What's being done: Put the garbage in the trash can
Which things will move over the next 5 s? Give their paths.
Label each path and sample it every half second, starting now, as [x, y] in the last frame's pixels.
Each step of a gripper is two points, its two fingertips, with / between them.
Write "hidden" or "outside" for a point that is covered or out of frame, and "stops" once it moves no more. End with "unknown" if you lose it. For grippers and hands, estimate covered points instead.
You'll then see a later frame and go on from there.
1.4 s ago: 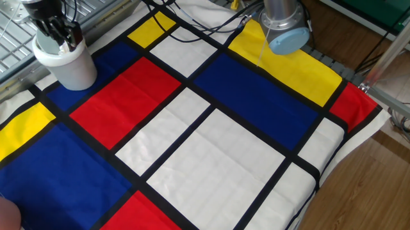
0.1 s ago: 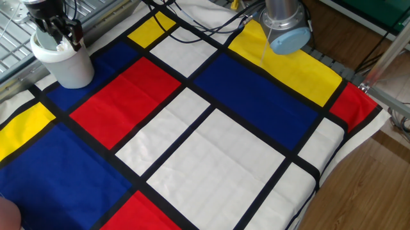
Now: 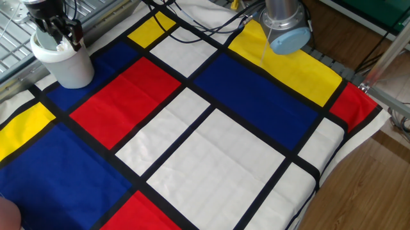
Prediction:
gripper: [77, 51]/[62, 46] [75, 46]/[59, 41] [67, 43]/[66, 42] [65, 45]/[65, 45] [65, 51]/[64, 51] [67, 56]/[66, 56] [61, 48]/[60, 48] [61, 46]/[60, 46] [64, 45]/[64, 45] [68, 48]/[67, 48] [69, 53]/[69, 53]

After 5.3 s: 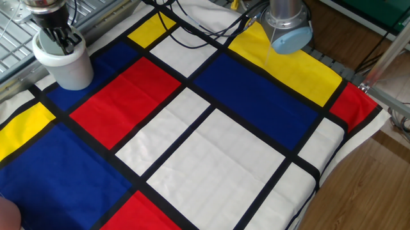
gripper: [70, 57]/[70, 57] [70, 61]/[70, 61] [67, 56]/[67, 56] [65, 50]/[65, 49] [66, 46]/[66, 45] [72, 47]/[71, 47] [72, 51]/[72, 50] [72, 55]/[71, 55] [73, 61]/[72, 60] [70, 52]/[69, 52] [67, 43]/[67, 43]

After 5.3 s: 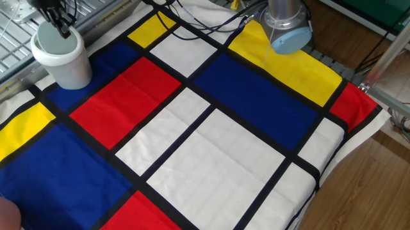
gripper: [66, 38]/[66, 38] [65, 37]/[65, 37] [64, 41]/[64, 41] [65, 43]/[64, 42] [67, 46]/[66, 46] [65, 40]/[64, 39] [56, 29]/[56, 29] [48, 25]/[48, 25] [46, 28]/[45, 28] [46, 33]/[46, 33] [46, 38]/[46, 38]

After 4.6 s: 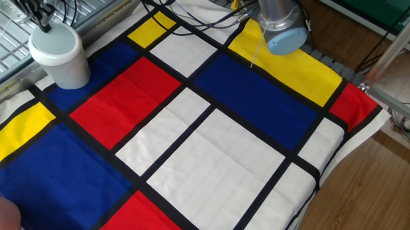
gripper: [46, 33]/[46, 33] [46, 39]/[46, 38] [47, 35]/[47, 34] [57, 40]/[57, 40] [72, 51]/[71, 51] [84, 62]/[84, 62] [85, 73]/[85, 73] [71, 63]/[71, 63] [67, 57]/[66, 57] [69, 59]/[68, 59] [79, 77]/[79, 77]

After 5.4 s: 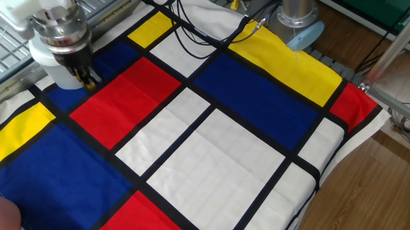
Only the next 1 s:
gripper: [90, 90]/[90, 89] [94, 93]/[94, 93] [96, 98]/[96, 97]

